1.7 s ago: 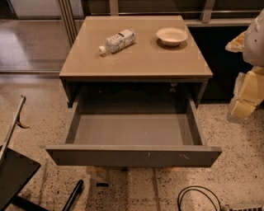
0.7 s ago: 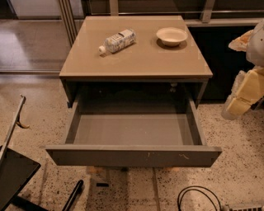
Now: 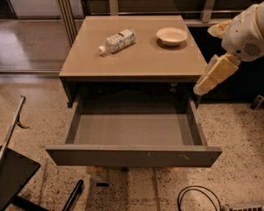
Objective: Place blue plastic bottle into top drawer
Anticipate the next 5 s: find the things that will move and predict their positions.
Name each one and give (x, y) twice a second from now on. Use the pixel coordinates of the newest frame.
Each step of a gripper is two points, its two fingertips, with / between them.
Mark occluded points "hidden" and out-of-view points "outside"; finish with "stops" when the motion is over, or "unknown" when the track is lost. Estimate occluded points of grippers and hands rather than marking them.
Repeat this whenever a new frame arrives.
robot gripper: (197, 91)/(208, 30) (176, 71)/(186, 14) (168, 64)/(179, 9) (164, 63)/(177, 10) (157, 60)/(170, 12) (156, 59)/(162, 13) (149, 57)/(151, 12) (138, 54)/(140, 9) (123, 53)/(129, 8) (111, 54)/(123, 10) (109, 55)/(125, 12)

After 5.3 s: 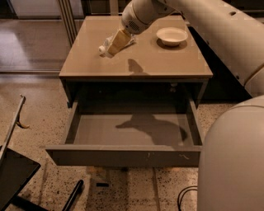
robot gripper: (108, 56)/(125, 14) (105, 50)/(126, 15) (101, 44)/(128, 17) (100, 42)/(133, 22) (98, 41)/(137, 27) (95, 39)/(140, 33) (91, 38)/(138, 40) (92, 37)/(139, 44) (89, 35)/(135, 44) (88, 35)/(133, 44) (90, 35)/(134, 46)

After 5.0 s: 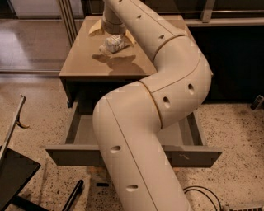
robot gripper: (90, 35)/(134, 46) (93, 36)/(135, 48) (96, 36)/(135, 49) (93, 35)/(133, 48) (90, 37)/(131, 49) (88, 39)/(129, 50) (86, 39)/(127, 50) (86, 40)/(127, 50) (88, 38)/(127, 50) (90, 38)/(127, 49) (91, 38)/(127, 49)

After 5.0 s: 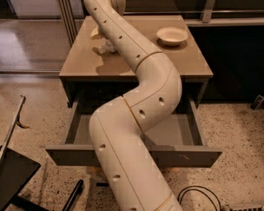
plastic bottle with blue-white label: (118, 42) (116, 41) (114, 40) (114, 36) (113, 32) (113, 28) (115, 23) (114, 22) (113, 21) (114, 20) (120, 14)
robot gripper: (91, 38)/(127, 49) (100, 42)/(123, 47) (104, 42)/(122, 44) (103, 38)/(121, 40) (103, 35)/(121, 36) (104, 31)/(122, 32) (106, 27)/(124, 28) (106, 27)/(124, 27) (106, 27)/(124, 26) (108, 27)/(124, 23) (118, 24)/(129, 16)

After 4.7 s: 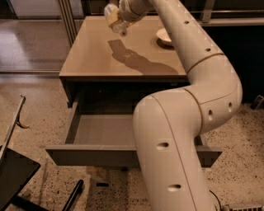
plastic bottle with blue-white label: (115, 19) (123, 12) (127, 19) (125, 28) (123, 37) (123, 50) (126, 76) (130, 97) (134, 105) (135, 110) (134, 112)
robot gripper: (111, 27)/(125, 21) (121, 22)/(131, 14) (131, 33)/(137, 20) (128, 42)/(134, 30) (127, 51)/(134, 39) (128, 65)/(134, 52) (130, 88)/(136, 75) (134, 108)/(140, 95) (137, 115)/(142, 103) (138, 118)/(143, 107) (137, 120)/(142, 110)

